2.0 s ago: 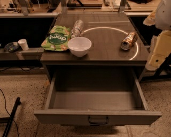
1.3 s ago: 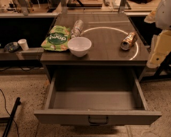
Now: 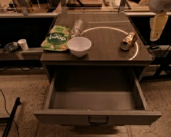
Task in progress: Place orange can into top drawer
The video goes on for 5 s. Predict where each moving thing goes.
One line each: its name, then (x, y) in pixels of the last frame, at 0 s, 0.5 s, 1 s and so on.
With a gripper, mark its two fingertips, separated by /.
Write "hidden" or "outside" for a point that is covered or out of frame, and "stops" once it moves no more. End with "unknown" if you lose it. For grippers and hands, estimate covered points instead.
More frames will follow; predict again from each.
orange can: (129, 41) (129, 41) (129, 41) (129, 41) (129, 41) (129, 41) (128, 41) (129, 40) (131, 38) (134, 35) (133, 35)
robot gripper with yellow fingers: (140, 3)/(153, 40) (134, 10)/(154, 41) (127, 17)/(153, 43) (120, 24)/(151, 44) (117, 30)/(148, 47) (116, 33)/(144, 45) (121, 40)/(134, 45) (121, 41)/(133, 48) (123, 37)/(135, 46) (126, 34)/(137, 44) (125, 33)/(135, 44)

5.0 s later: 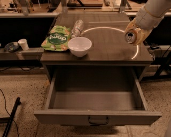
orange can: (133, 35) (134, 39) (137, 46) (135, 52) (134, 59) (129, 64) (126, 67) (115, 72) (103, 78) (95, 82) (90, 86)
robot gripper with yellow fingers: (125, 33)/(135, 44) (127, 36)/(137, 48) (131, 42)/(140, 56) (130, 45)/(136, 59) (130, 48)/(131, 63) (128, 53)/(126, 66) (125, 56)/(123, 69) (114, 62)/(112, 75) (101, 69)/(99, 82) (93, 73)/(91, 86) (88, 77)/(86, 90)

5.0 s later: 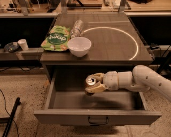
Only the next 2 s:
orange can: (90, 86) (90, 88) (90, 89) (89, 89) (88, 90)
robot gripper with yellow fingers: (88, 77)/(86, 90) (87, 80)/(85, 92) (87, 81)/(85, 93) (88, 80)/(86, 96) (92, 75)/(88, 103)

